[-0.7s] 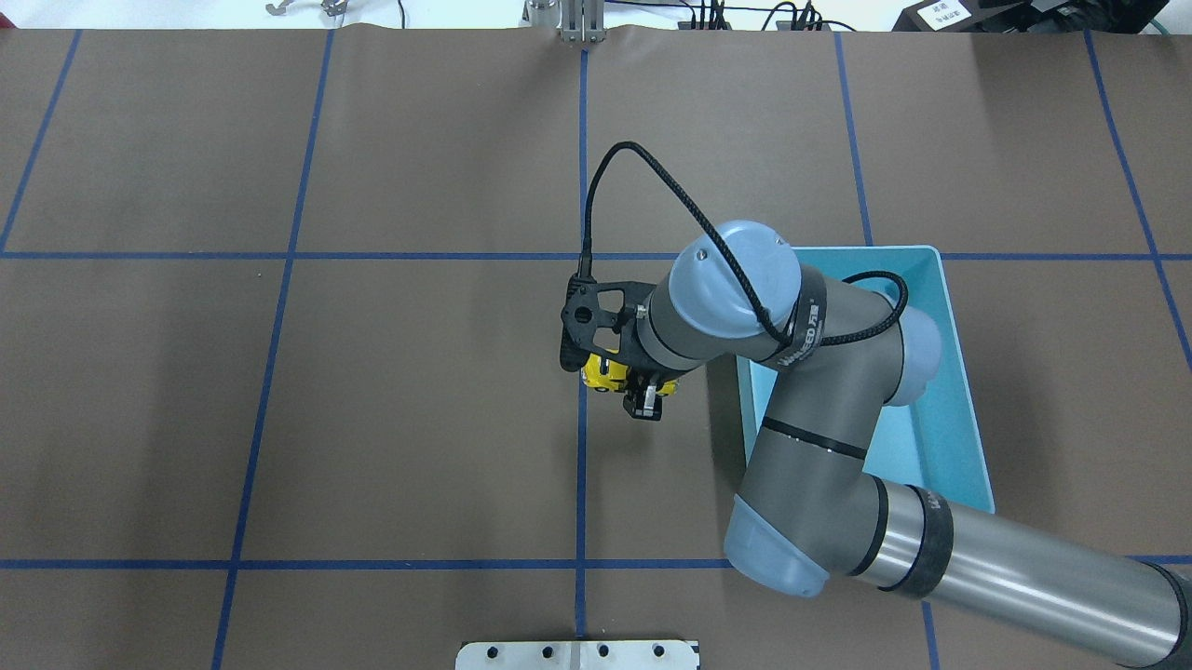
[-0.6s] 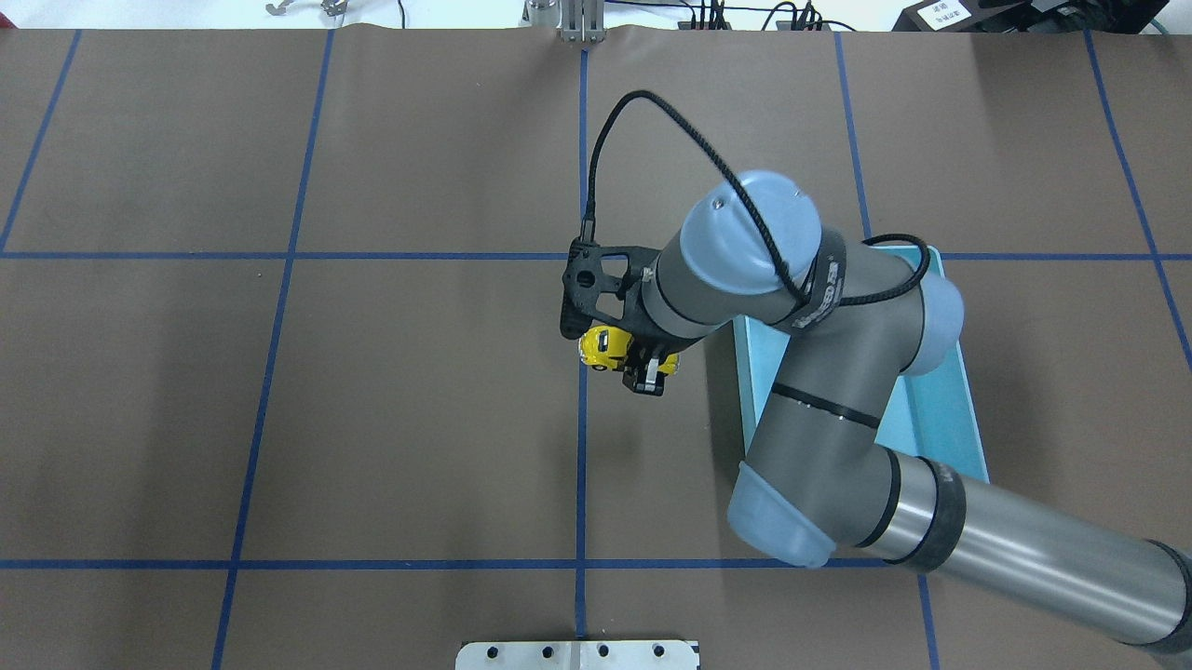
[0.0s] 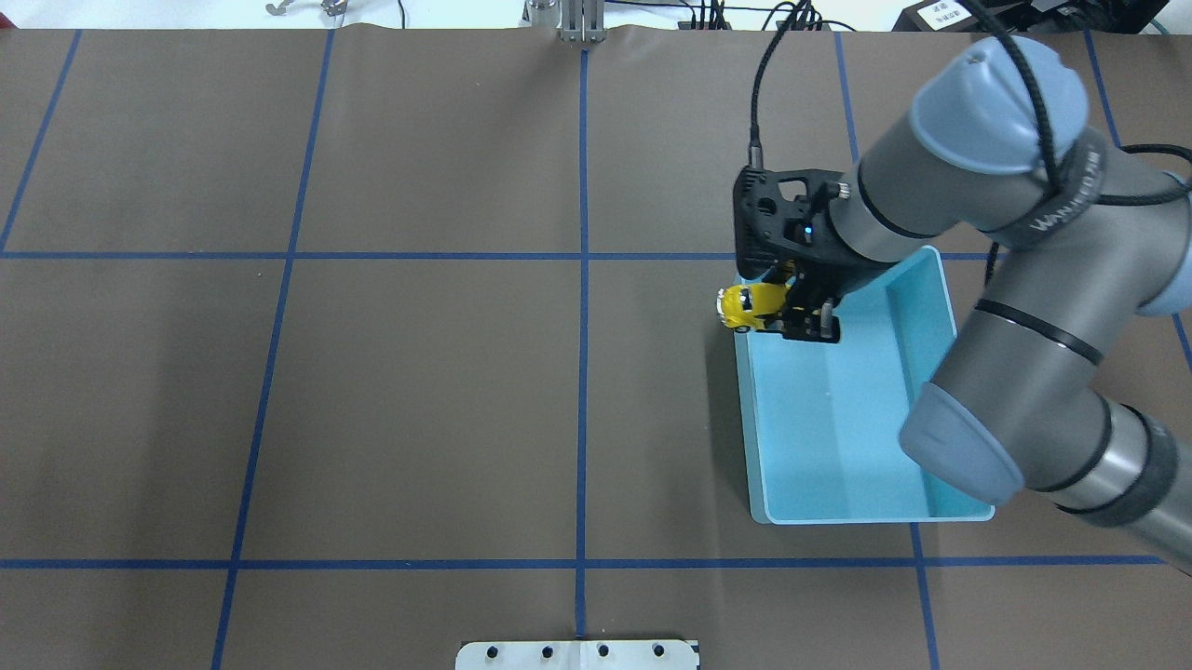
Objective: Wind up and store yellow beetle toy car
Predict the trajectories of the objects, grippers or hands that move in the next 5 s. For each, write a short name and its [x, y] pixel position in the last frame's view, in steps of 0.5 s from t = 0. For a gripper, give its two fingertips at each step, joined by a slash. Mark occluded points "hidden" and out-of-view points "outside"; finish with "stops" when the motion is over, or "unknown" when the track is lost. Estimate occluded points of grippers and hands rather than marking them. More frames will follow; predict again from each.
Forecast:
yellow beetle toy car: [771, 307] [805, 338] [831, 367] [837, 390] stops
robot's right gripper: [769, 328]/[767, 291] [855, 369]/[849, 333] [838, 385]/[832, 353] [846, 409]/[840, 375] [845, 416]/[833, 344] [902, 320]/[922, 246] [1161, 218]/outside outside outside outside outside

